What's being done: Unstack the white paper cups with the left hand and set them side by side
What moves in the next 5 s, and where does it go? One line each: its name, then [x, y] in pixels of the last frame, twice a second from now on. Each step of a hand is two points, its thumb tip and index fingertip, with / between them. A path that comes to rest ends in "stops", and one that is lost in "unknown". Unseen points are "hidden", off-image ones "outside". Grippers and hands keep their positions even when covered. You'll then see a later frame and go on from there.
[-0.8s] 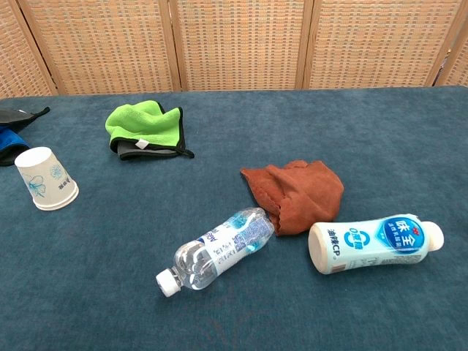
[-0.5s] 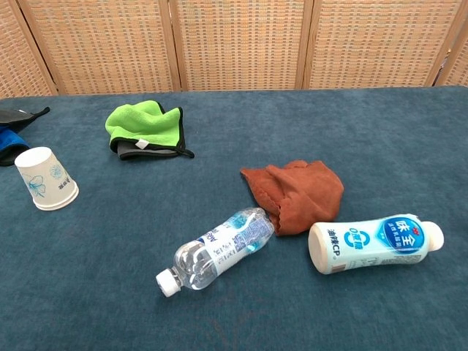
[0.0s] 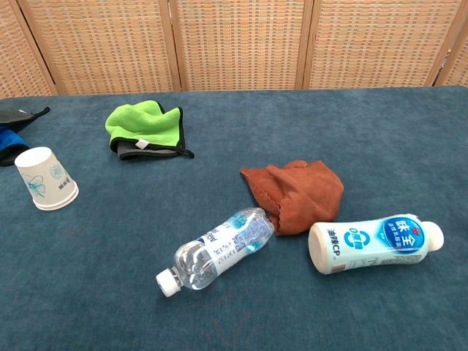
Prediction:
white paper cup with blue flowers: [45, 178] [45, 178] [45, 178] [45, 178] [45, 178] [45, 178] [45, 178] [45, 178] [46, 175] [47, 164] [46, 160]
white paper cup with green leaves: [48, 181] [48, 181] [48, 181] [48, 181] [48, 181] [48, 181] [48, 181] [48, 181] [48, 178] [49, 167] [48, 163]
left robot hand: outside outside outside outside [3, 159]/[18, 124] [14, 170]/[37, 138] [25, 171]/[45, 142] [28, 171]/[45, 145] [30, 169]/[43, 146] [30, 157]/[42, 134] [28, 152]/[41, 129]

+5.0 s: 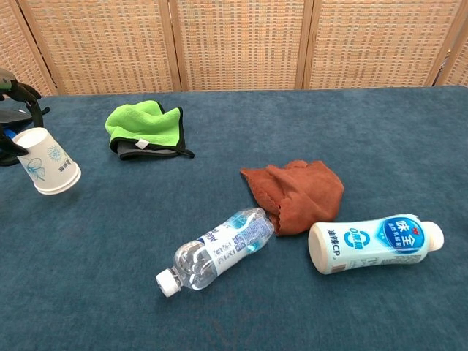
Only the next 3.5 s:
white paper cup with blue flowers: [46, 160] [45, 162] [20, 134] [0, 112] hidden [0, 190] stops
white paper cup with green leaves: [48, 163] [58, 181] stops

